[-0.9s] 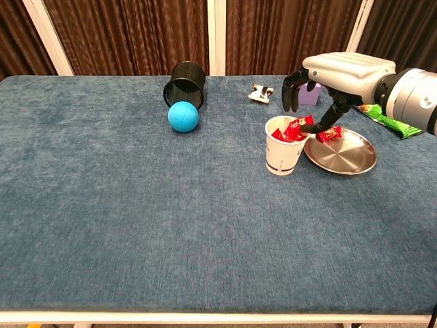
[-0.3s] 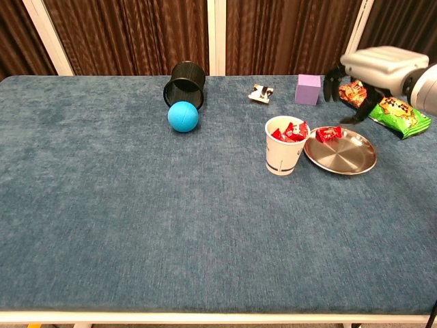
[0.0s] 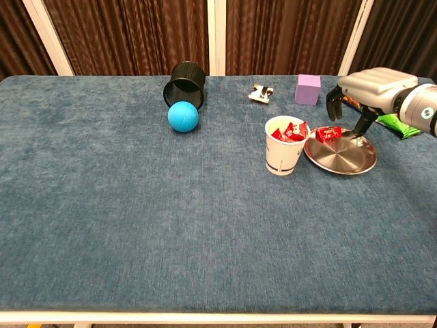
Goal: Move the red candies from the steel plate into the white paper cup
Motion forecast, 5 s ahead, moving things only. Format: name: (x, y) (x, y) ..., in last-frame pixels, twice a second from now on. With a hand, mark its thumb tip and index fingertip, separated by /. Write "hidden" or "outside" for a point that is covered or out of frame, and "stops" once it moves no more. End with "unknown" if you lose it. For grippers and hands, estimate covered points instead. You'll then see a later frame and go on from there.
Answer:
red wrapped candy: (328, 134) (328, 134) (330, 139) (330, 139) (332, 140) (332, 136) (322, 114) (298, 118) (283, 127) stops
five-fingered robot hand: (354, 135)/(333, 120) (347, 140)/(327, 127) (349, 146)/(328, 133) (345, 147)/(325, 135) (342, 148)/(326, 138) (337, 142)/(329, 135) (319, 119)/(318, 113) (295, 121)/(295, 116) (309, 109)/(302, 92) (341, 90)/(326, 55) outside

